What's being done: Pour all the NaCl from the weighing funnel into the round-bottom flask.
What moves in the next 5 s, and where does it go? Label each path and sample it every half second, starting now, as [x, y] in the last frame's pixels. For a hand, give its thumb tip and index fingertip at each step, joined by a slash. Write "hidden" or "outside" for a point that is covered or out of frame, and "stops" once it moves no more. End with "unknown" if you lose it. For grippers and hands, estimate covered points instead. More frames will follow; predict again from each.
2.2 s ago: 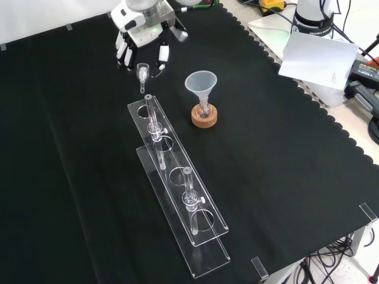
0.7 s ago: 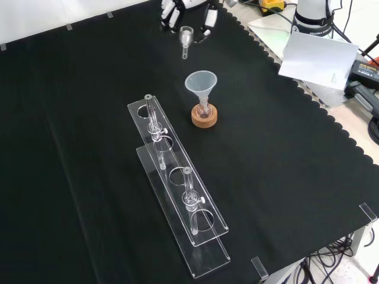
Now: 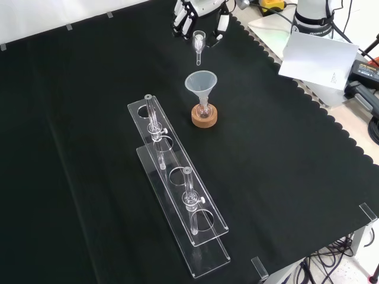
glass weighing funnel: [199, 44] [196, 51] stops
white five-fingered robot hand: [211, 44]/[186, 38] [208, 50]/[183, 46] [205, 52]/[181, 48] stops

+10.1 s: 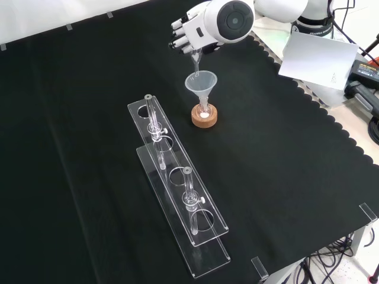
glass weighing funnel: [197, 56] [197, 57] [198, 57] [198, 57] [198, 57] [200, 55] [198, 49] [200, 58] [198, 54] [196, 47] [194, 42]
white five-fingered robot hand: [207, 51]/[181, 52] [208, 51]/[182, 52] [208, 51]/[182, 53] [209, 51]/[183, 53] [209, 51]/[184, 53] [211, 50]/[185, 51] [210, 43]/[184, 43] [210, 51]/[184, 54] [210, 49]/[183, 50] [208, 43]/[182, 42] [207, 40]/[181, 37]

